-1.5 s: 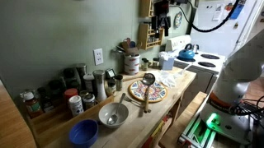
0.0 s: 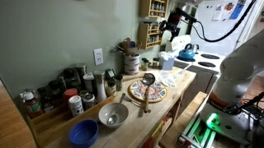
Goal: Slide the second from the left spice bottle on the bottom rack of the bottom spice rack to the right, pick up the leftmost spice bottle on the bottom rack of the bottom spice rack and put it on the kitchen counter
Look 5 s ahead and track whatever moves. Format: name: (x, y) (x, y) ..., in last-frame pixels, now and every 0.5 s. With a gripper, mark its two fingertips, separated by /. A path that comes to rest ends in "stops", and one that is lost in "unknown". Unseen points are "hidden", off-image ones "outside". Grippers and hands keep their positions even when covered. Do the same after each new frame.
gripper: (170, 42)/(161, 38) (170, 47)/(162, 40) (169, 46)/(161, 40) (161, 44)/(155, 36) (154, 45)/(151, 36) (153, 45)/(150, 36) (151, 45)/(148, 36) (150, 45)/(147, 37) stops

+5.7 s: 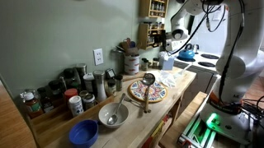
gripper: (148, 45)/(147, 36) (149, 47)/(147, 38) (151, 47)/(149, 38) (154, 47)/(151, 38) (155, 45)/(151, 37) (152, 43)/(150, 38) (151, 39)/(151, 39) (148, 40)/(148, 40) stops

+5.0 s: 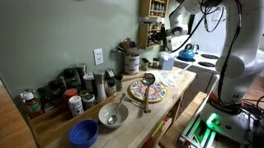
gripper: (148, 40)/(148, 40) (148, 40)/(148, 40) (148, 40)/(148, 40) (149, 39)/(149, 39) (154, 38)/(154, 38) (155, 38)/(155, 36) (155, 37)/(153, 34) (155, 36)/(153, 33) (155, 39)/(153, 37) (153, 39)/(152, 38) (151, 38)/(150, 38)

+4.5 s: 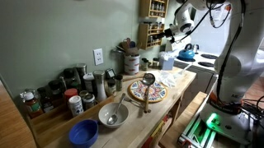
gripper: (153, 39)/(153, 38) (151, 39)/(150, 38) (149, 38)/(148, 38) (147, 39)/(147, 39) (146, 38)/(146, 38) (146, 38)/(146, 38) (145, 38)/(146, 38) (145, 38)/(145, 38) (146, 38)/(147, 38) (149, 39)/(149, 39) (150, 39)/(151, 40)

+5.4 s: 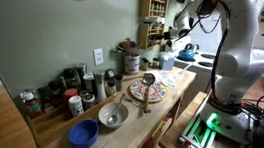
glass spice bottle with black cap: (150, 40) (150, 40) (150, 40) (150, 40) (150, 40) (151, 39) (153, 39) (156, 40) (158, 40) (159, 45) (155, 52)
gripper: (151, 39)/(151, 40) (151, 37)/(152, 38) (150, 39)/(151, 41) (149, 40)/(149, 42) (149, 41)/(149, 42) (150, 39)/(150, 41) (153, 37)/(153, 38) (156, 35)/(156, 36) (161, 38)/(161, 38) (161, 42)/(161, 42) (157, 49)/(155, 50)

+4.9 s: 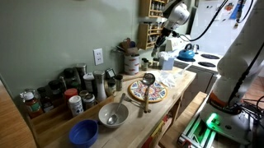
glass spice bottle with black cap: (155, 51) (155, 54) (155, 57) (155, 62) (153, 65) stops
gripper: (157, 48)/(155, 49) (157, 51)/(155, 51) (156, 54)/(154, 55) (156, 59)/(154, 59) (155, 62)/(152, 63) (155, 63)/(152, 64) (156, 59)/(151, 61) (157, 50)/(152, 51) (158, 46)/(156, 47) (155, 45)/(155, 45) (153, 45)/(153, 45)

